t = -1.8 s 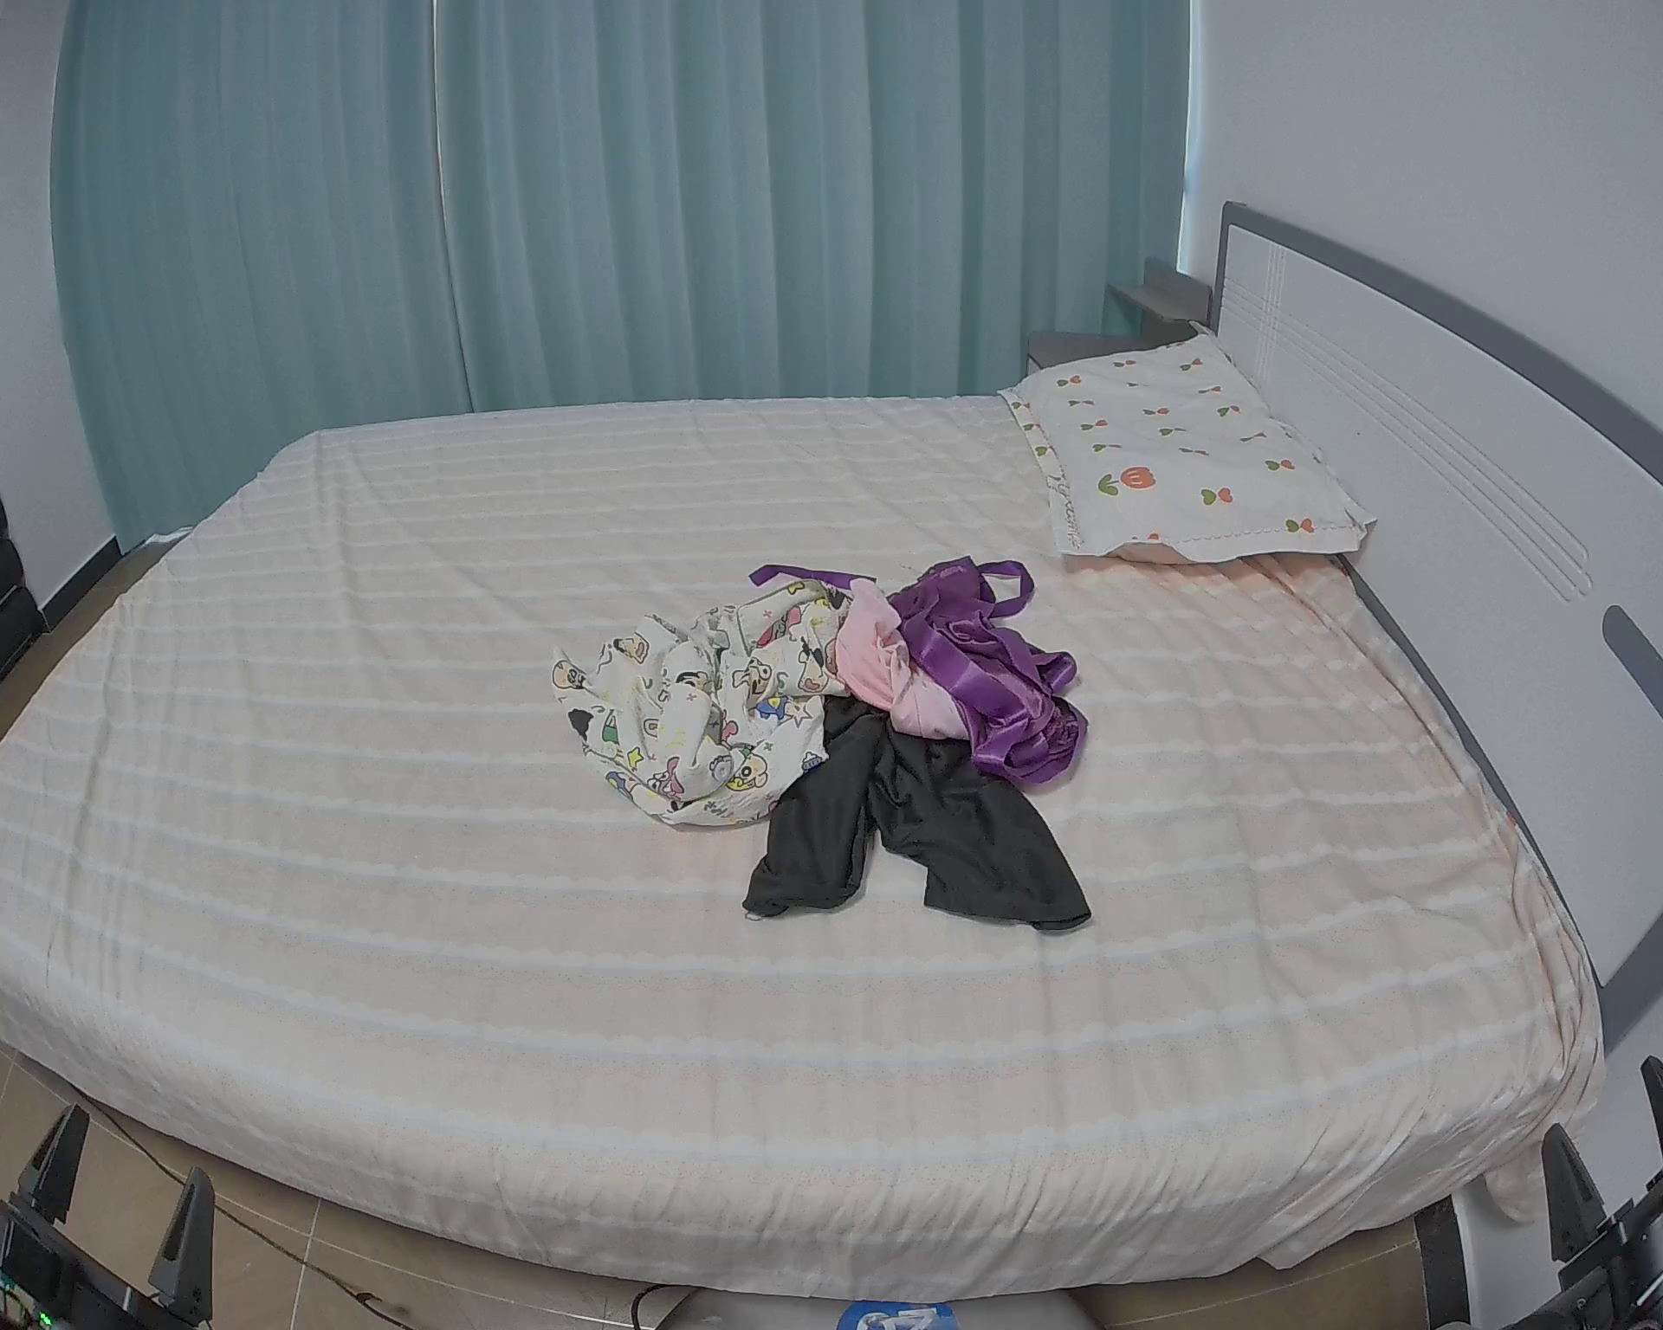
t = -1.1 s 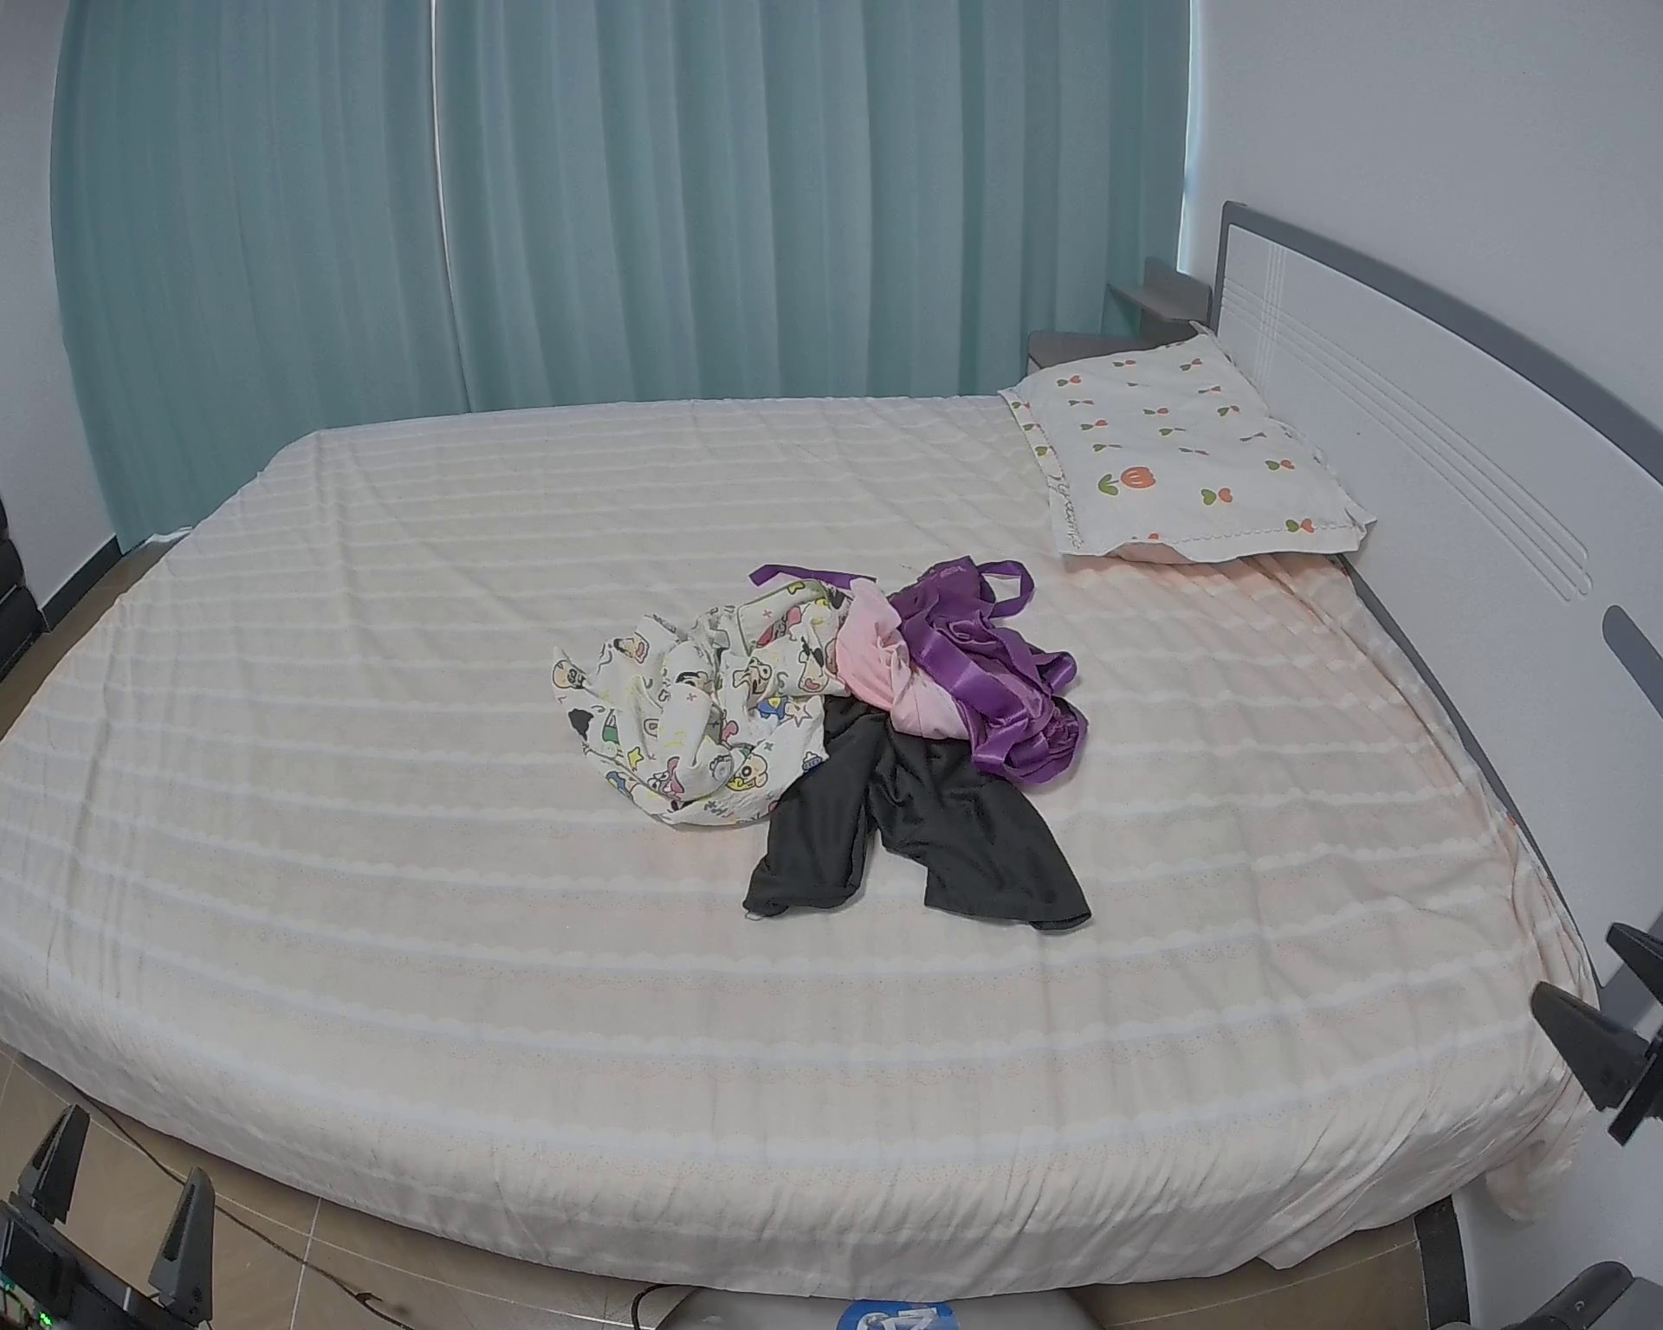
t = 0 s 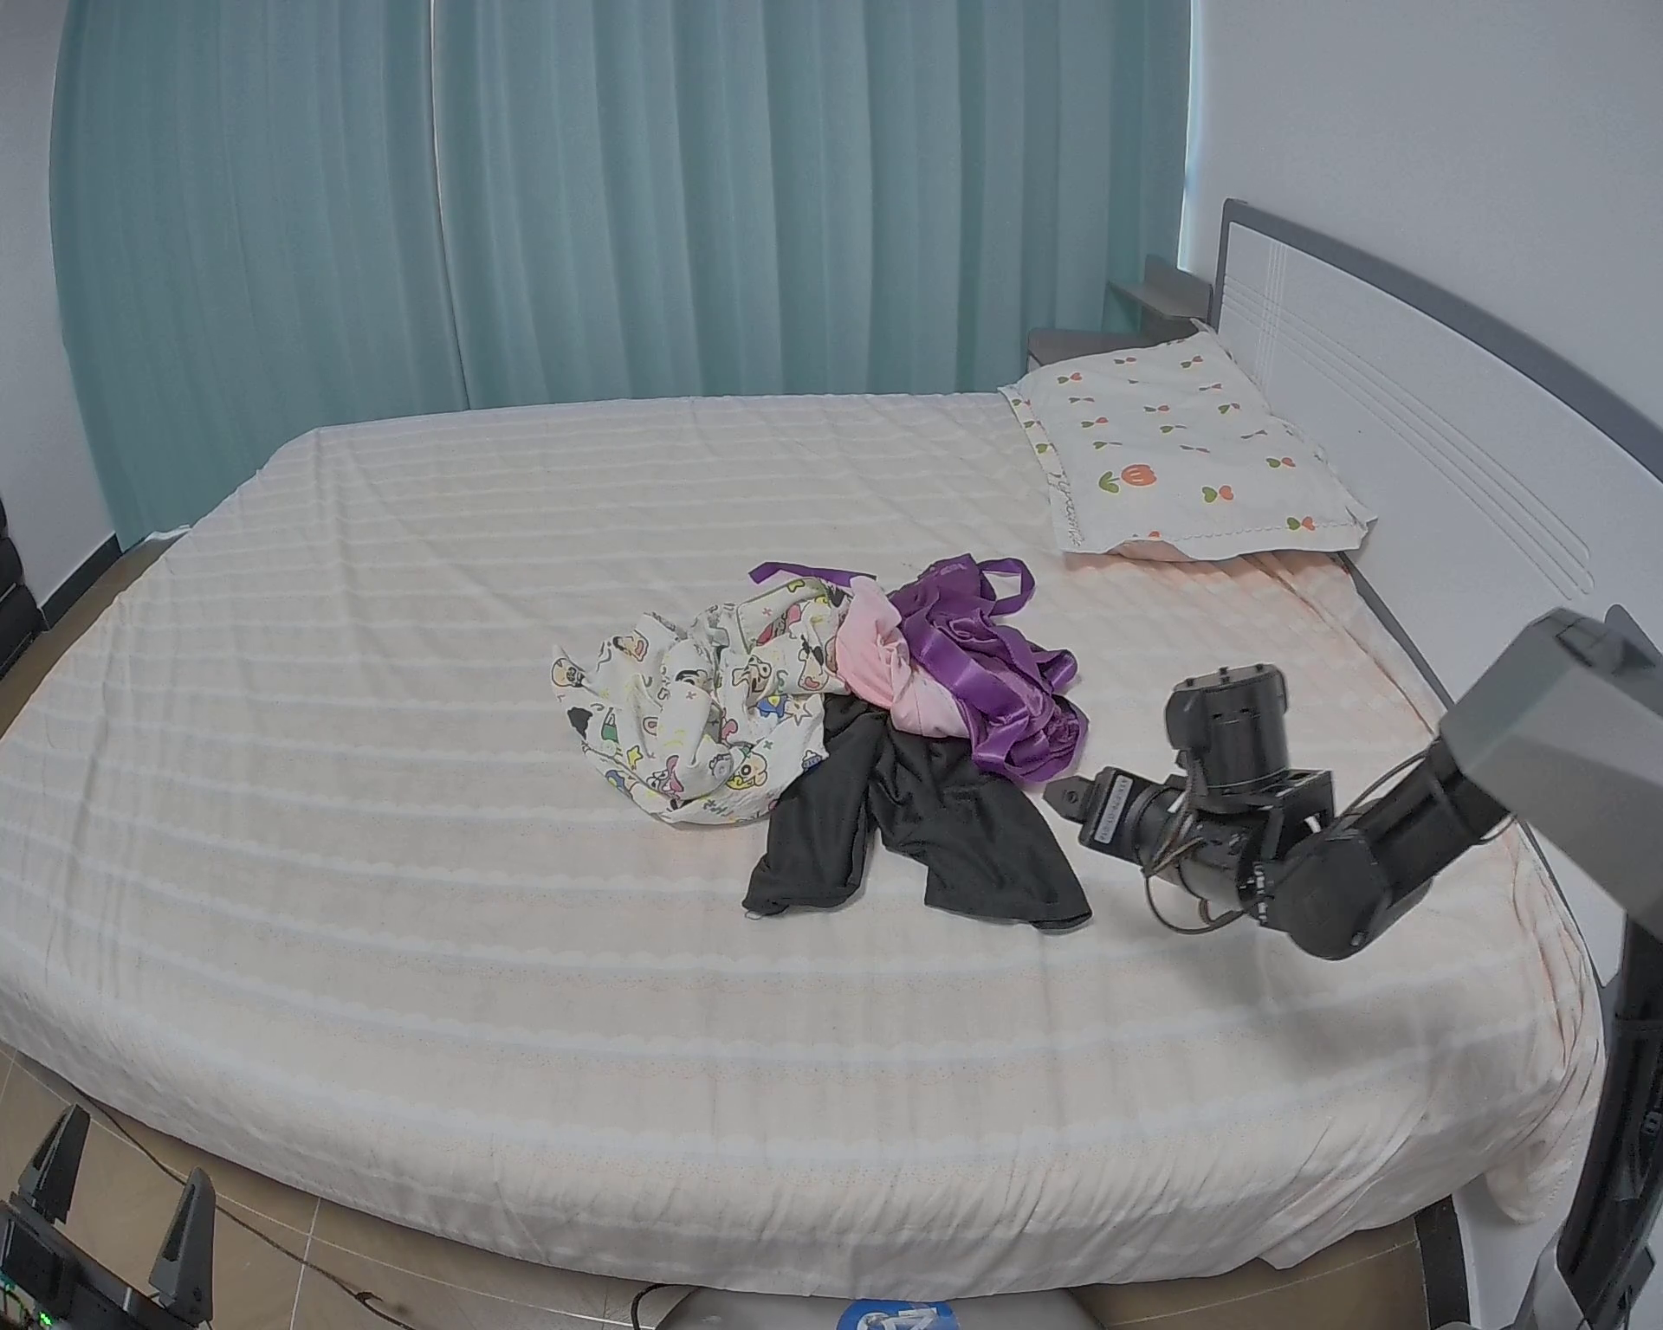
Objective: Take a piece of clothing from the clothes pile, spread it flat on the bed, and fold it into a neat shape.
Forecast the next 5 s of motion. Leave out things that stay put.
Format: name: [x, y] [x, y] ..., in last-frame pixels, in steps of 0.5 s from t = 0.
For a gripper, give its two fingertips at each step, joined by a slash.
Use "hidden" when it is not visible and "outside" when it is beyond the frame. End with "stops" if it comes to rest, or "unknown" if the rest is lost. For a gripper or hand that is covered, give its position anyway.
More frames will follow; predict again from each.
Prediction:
robot's left gripper: [82, 1110]/[200, 1173] [82, 1110]/[200, 1173] [83, 1110]/[200, 1173] [82, 1110]/[200, 1173] [81, 1106]/[206, 1179] [68, 1092]/[191, 1165] [55, 952]/[172, 1031] [251, 841]/[375, 863] [543, 839]/[671, 828] [720, 878]/[833, 843] [741, 894]/[851, 862]
robot's right gripper: [1048, 790]/[1153, 829] [999, 841]/[1096, 875] [973, 853]/[1050, 877] [1021, 890]/[1026, 892] [1017, 903]/[1022, 907] [1028, 902]/[1033, 905] [1031, 906]/[1035, 909] [1030, 910]/[1035, 913] [1028, 917]/[1032, 920] stops

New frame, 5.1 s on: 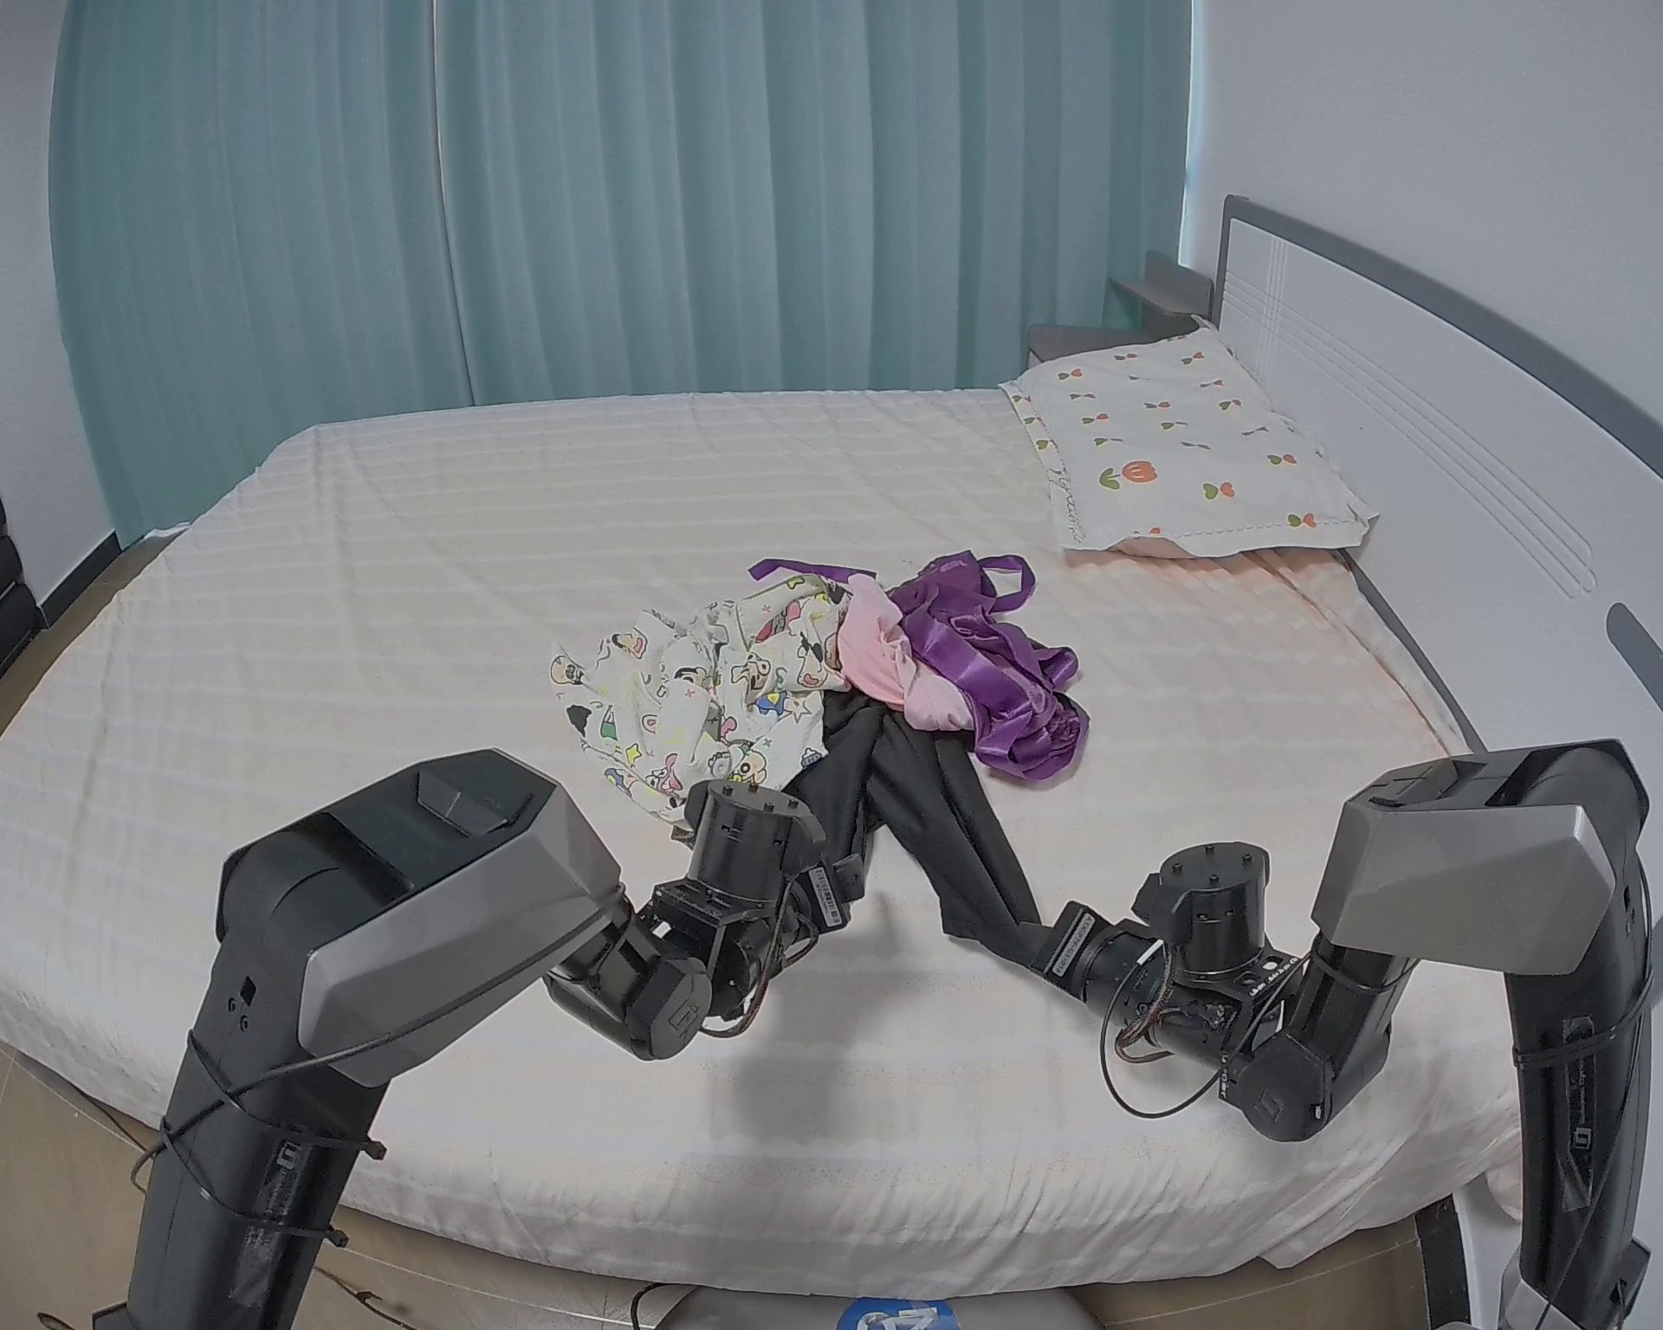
black T-shirt: [902, 811] [902, 811] [902, 808] [915, 782] [881, 810] [868, 861] [869, 892] [877, 874] [895, 870] [916, 870] [916, 862]
robot's left gripper: [740, 893]/[850, 860] [739, 891]/[846, 859] [782, 874]/[790, 871] [744, 704]/[753, 698] [618, 497]/[627, 489] [655, 679]/[663, 671] [663, 788]/[671, 779] [657, 787]/[664, 778] [617, 755]/[623, 746] [604, 740]/[610, 731] [597, 737]/[604, 728]
robot's right gripper: [1024, 924]/[1029, 927] [1023, 923]/[1028, 926] [1012, 896]/[1016, 899] [1021, 748]/[1025, 751] [1153, 392]/[1155, 398] [1081, 637]/[1084, 642] [1076, 687]/[1079, 692] [1066, 703]/[1070, 707] [1071, 693]/[1074, 697] stops

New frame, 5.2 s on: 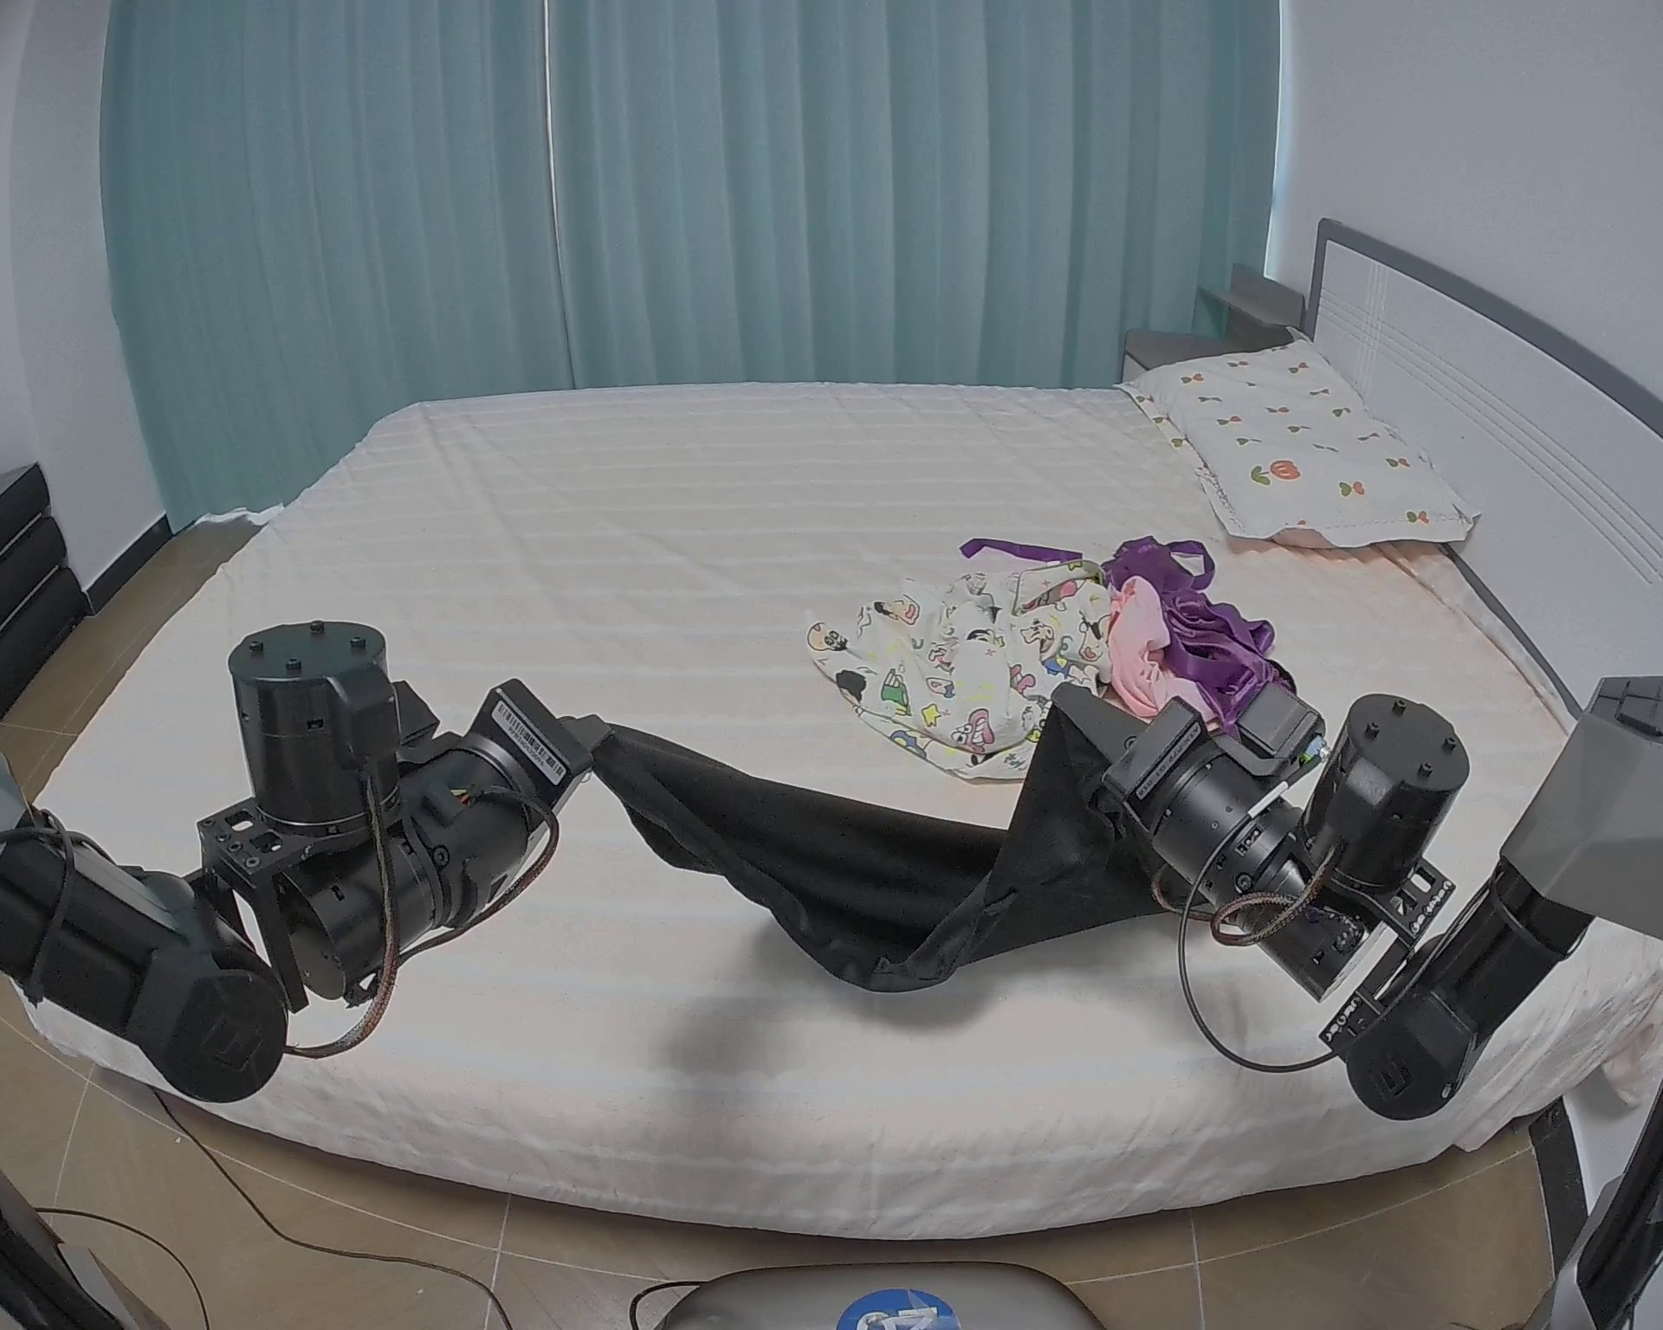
black T-shirt: [915, 857] [911, 858] [904, 860] [904, 862] [922, 862] [925, 862] [960, 782] [974, 750] [959, 793] [954, 870] [952, 948]
robot's left gripper: [598, 738]/[604, 729] [585, 736]/[591, 727] [572, 745]/[578, 736] [570, 752]/[577, 743] [622, 764]/[629, 755] [589, 706]/[596, 695] [468, 406]/[473, 389] [554, 378]/[561, 363] [635, 499]/[641, 489] [664, 590]/[670, 581] [661, 649]/[675, 626]
robot's right gripper: [1069, 685]/[1072, 690] [1067, 688]/[1070, 693] [1058, 695]/[1062, 700] [1056, 696]/[1059, 700] [1050, 692]/[1054, 695] [1144, 645]/[1148, 649] [1414, 76]/[1413, 87] [1250, 61]/[1252, 69] [1146, 232]/[1150, 237] [1102, 368]/[1107, 373] [1083, 502]/[1098, 513]

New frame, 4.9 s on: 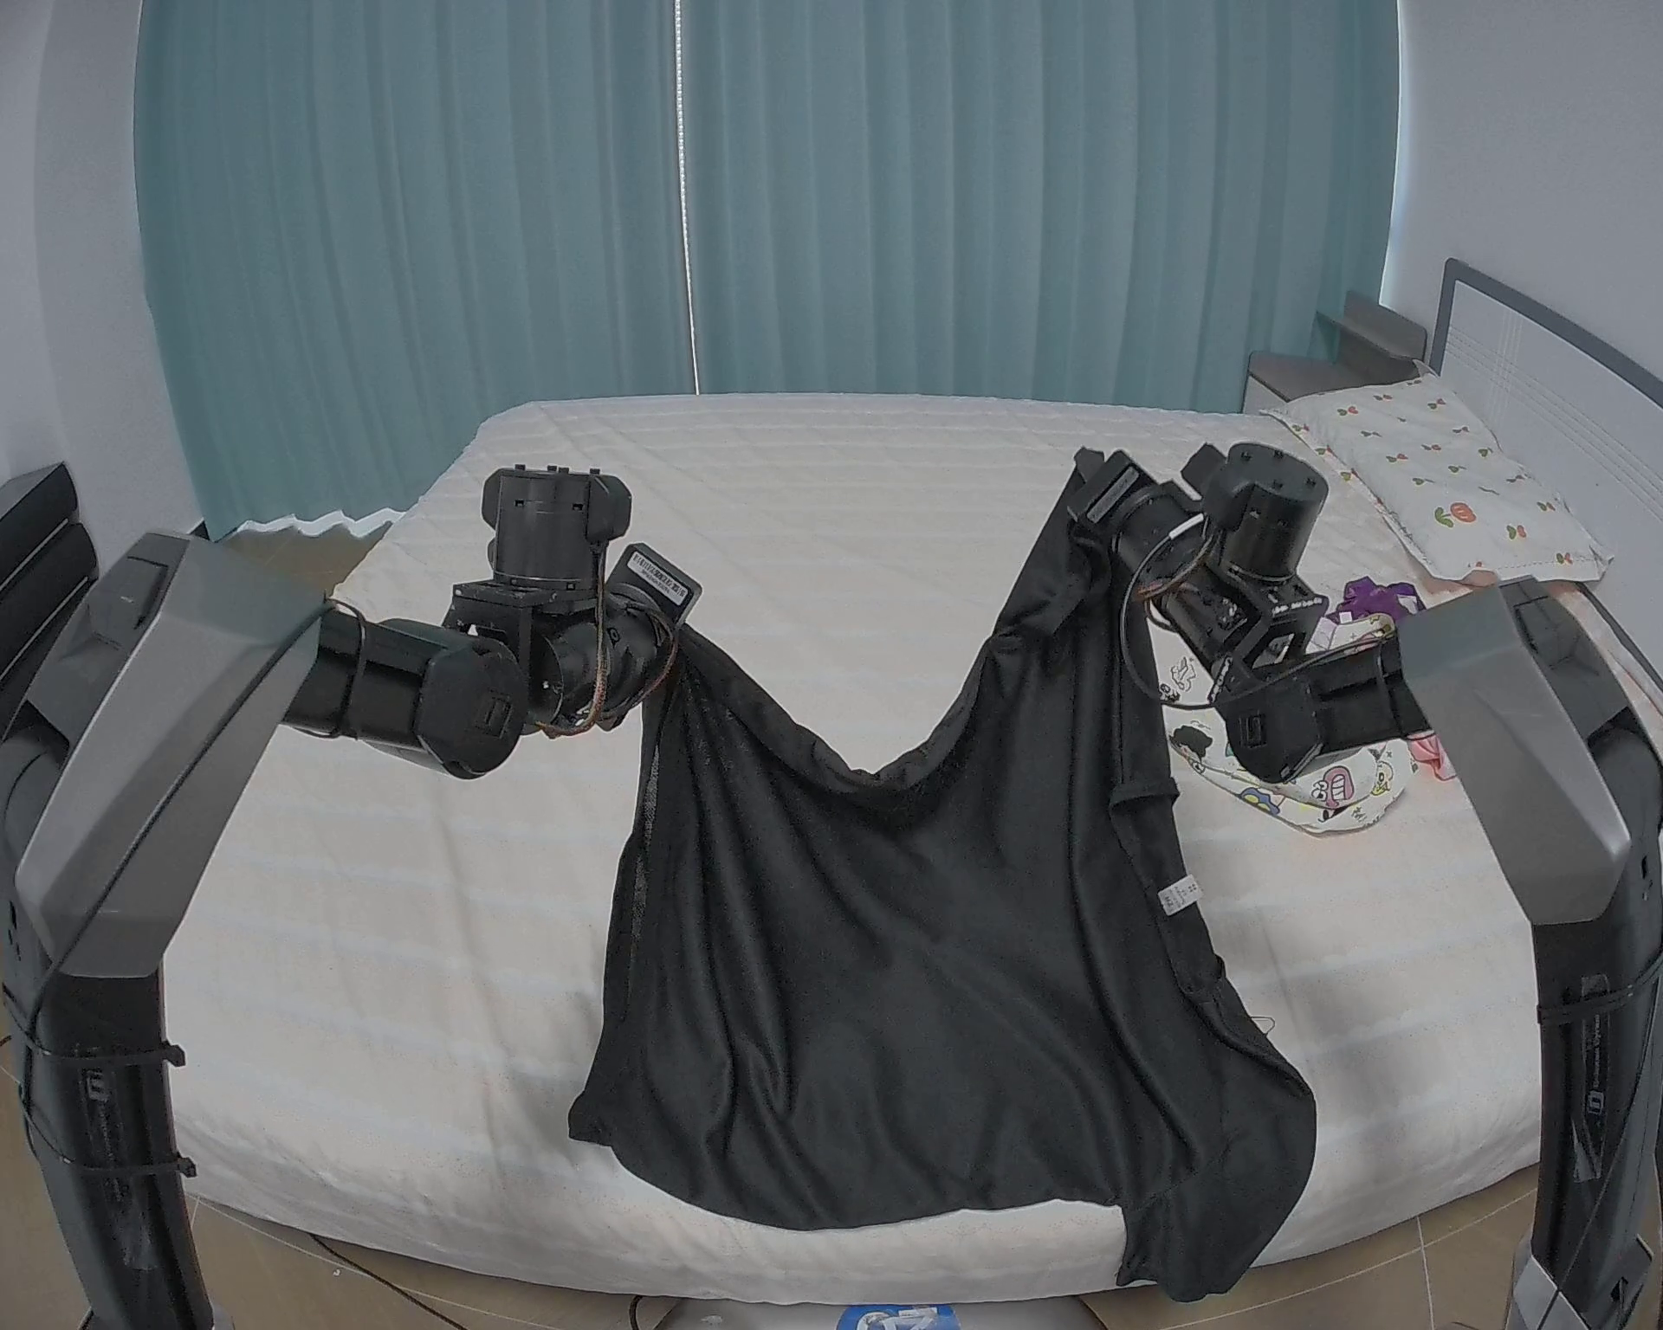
black T-shirt: [954, 935] [943, 997] stops
robot's left gripper: [670, 630]/[675, 621] [583, 722]/[646, 625] [558, 803]/[628, 709] [588, 877]/[640, 755] [596, 899]/[633, 772] [595, 907]/[633, 781] [589, 910]/[626, 786] [578, 958]/[633, 850] [560, 1083]/[660, 1019] [577, 1116]/[634, 1095] [513, 1168]/[521, 1167]
robot's right gripper: [1086, 471]/[1092, 475] [1106, 629]/[1182, 684] [1154, 698]/[1233, 744] [1135, 823]/[1217, 860] [1088, 885]/[1188, 880] [1131, 876]/[1228, 877] [1147, 848]/[1235, 865] stops

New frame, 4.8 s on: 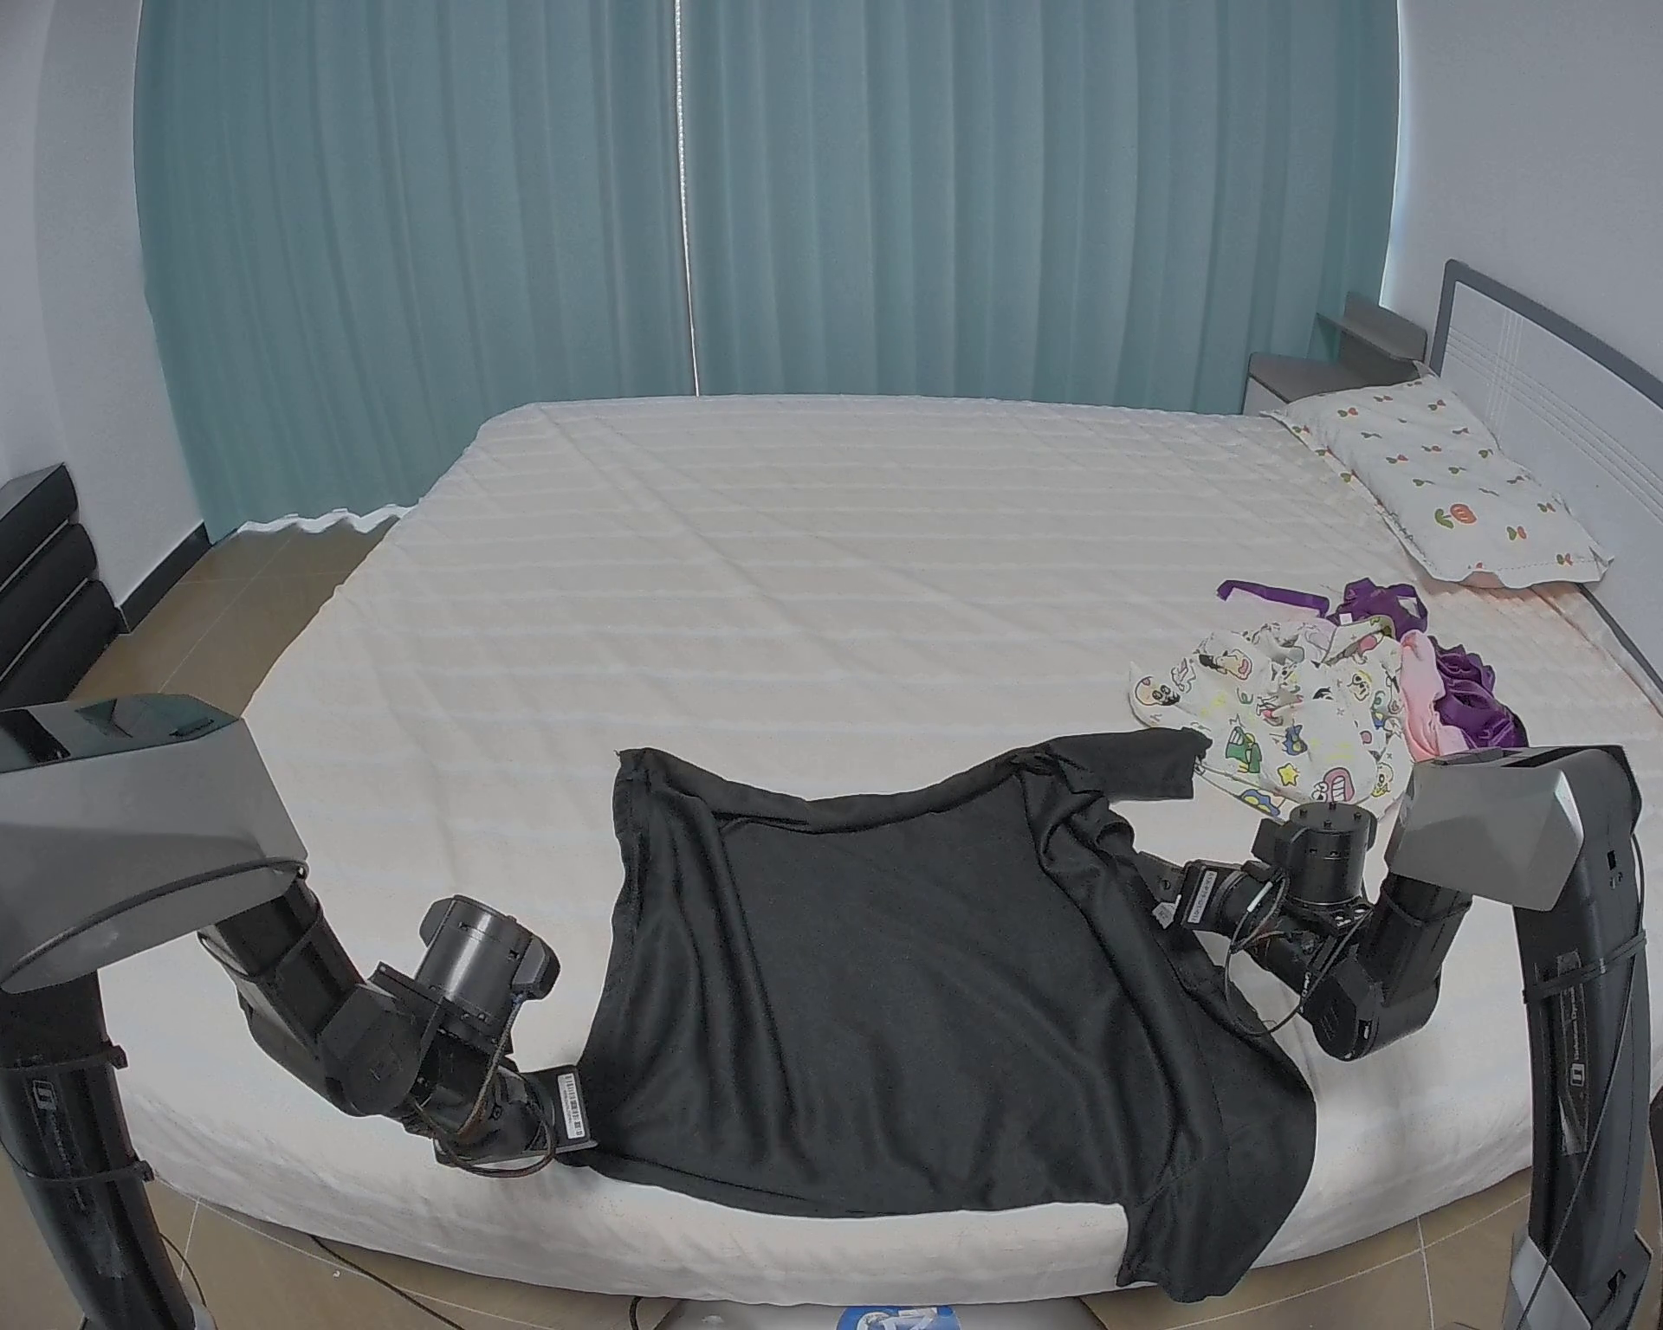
black T-shirt: [941, 997] [915, 1004] [901, 1009] stops
robot's left gripper: [553, 1142]/[561, 1141] [466, 1178]/[474, 1178] [418, 1148]/[492, 1150] [498, 1036]/[593, 963] [576, 1002]/[641, 894] [575, 1012]/[641, 906] stops
robot's right gripper: [1150, 849]/[1237, 864] [1153, 847]/[1240, 862] [1137, 851]/[1225, 865] [1117, 816]/[1207, 831] [1124, 834]/[1155, 838] [1170, 822]/[1175, 823] [1115, 815]/[1196, 839] [1123, 845]/[1152, 852] [1175, 833]/[1180, 834] [1154, 817]/[1227, 841] [1165, 854]/[1237, 881]

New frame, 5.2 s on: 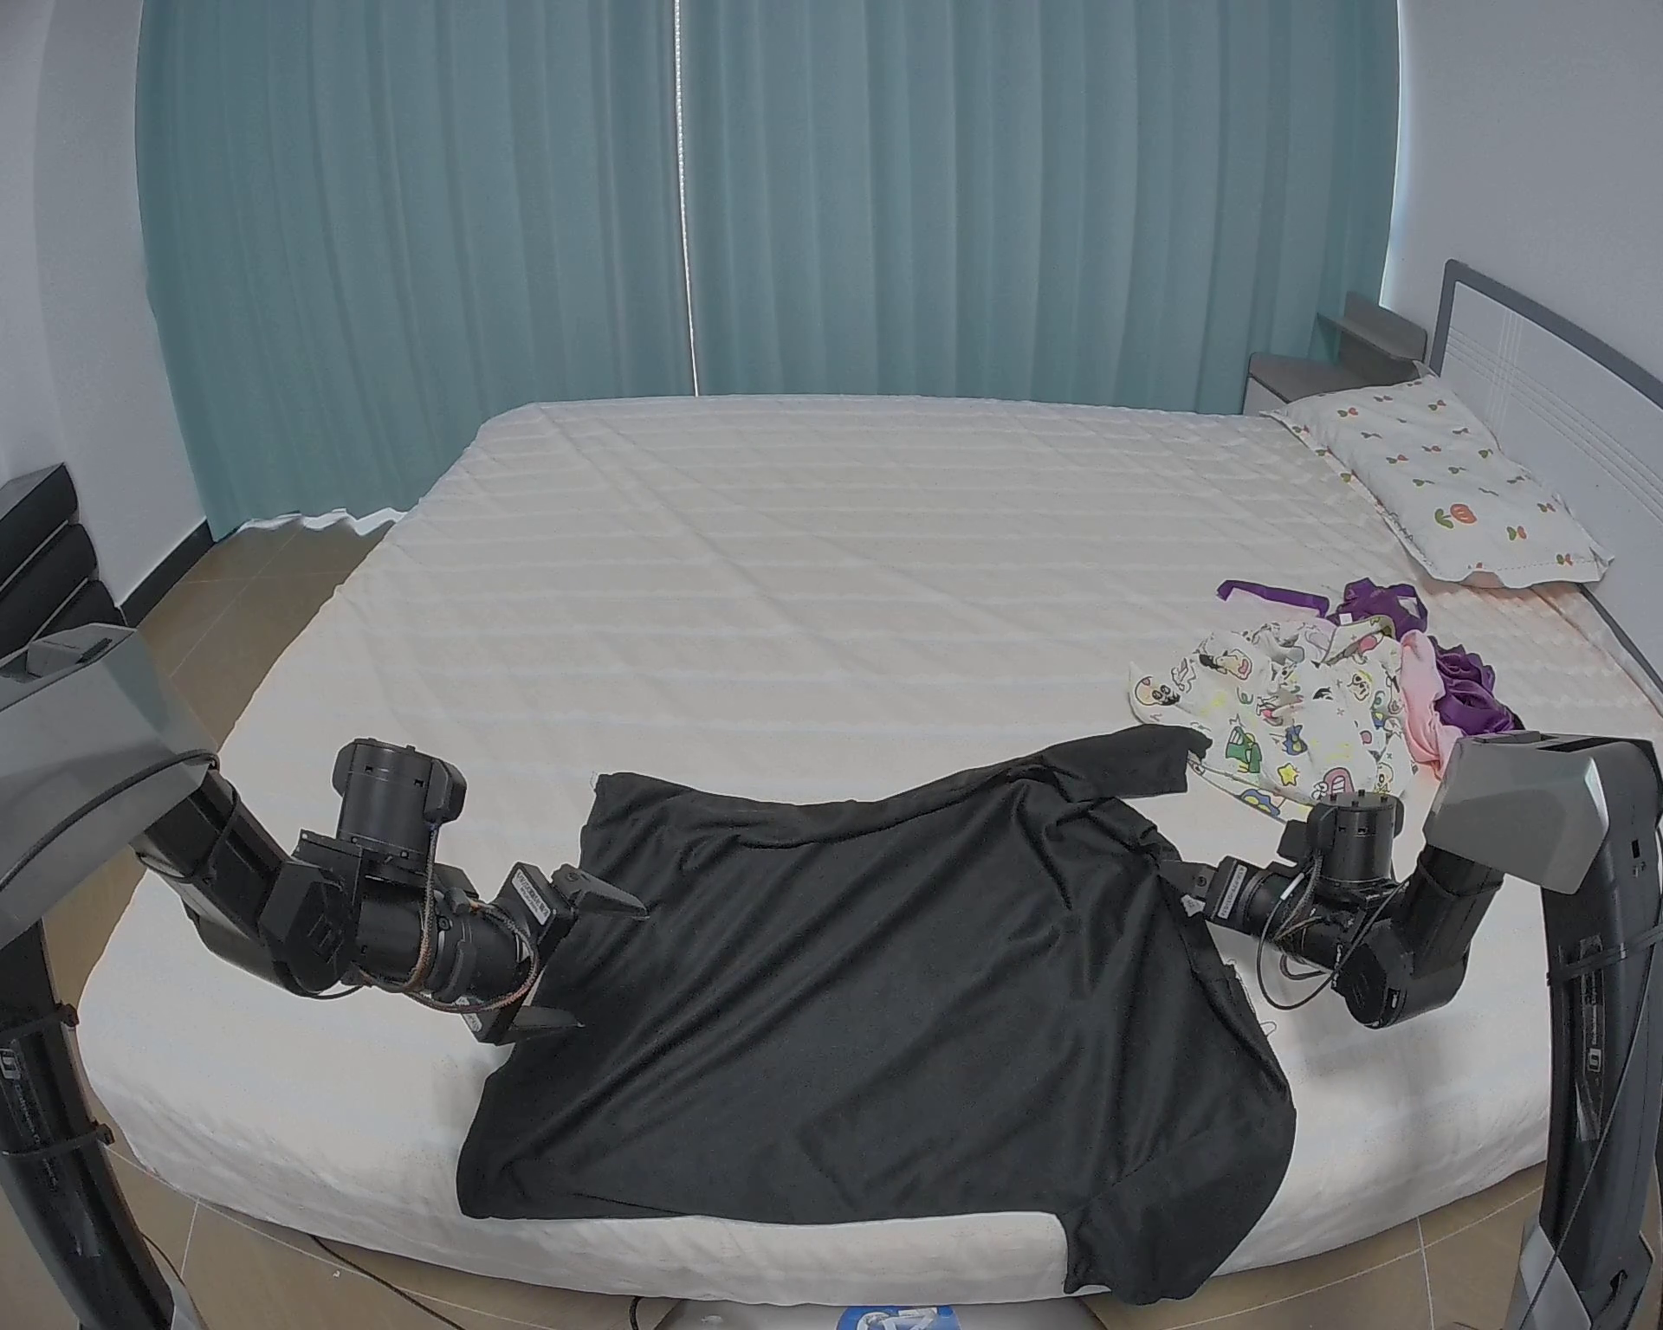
robot's right gripper: [1173, 861]/[1233, 884] [1214, 876]/[1218, 878] [1227, 869]/[1243, 875] [1160, 865]/[1231, 906] [1200, 880]/[1203, 882] [1224, 870]/[1228, 872] [1264, 856]/[1268, 858] [1269, 844]/[1273, 847] [1232, 793]/[1293, 841] [1148, 740]/[1210, 793] [1134, 716]/[1197, 774]

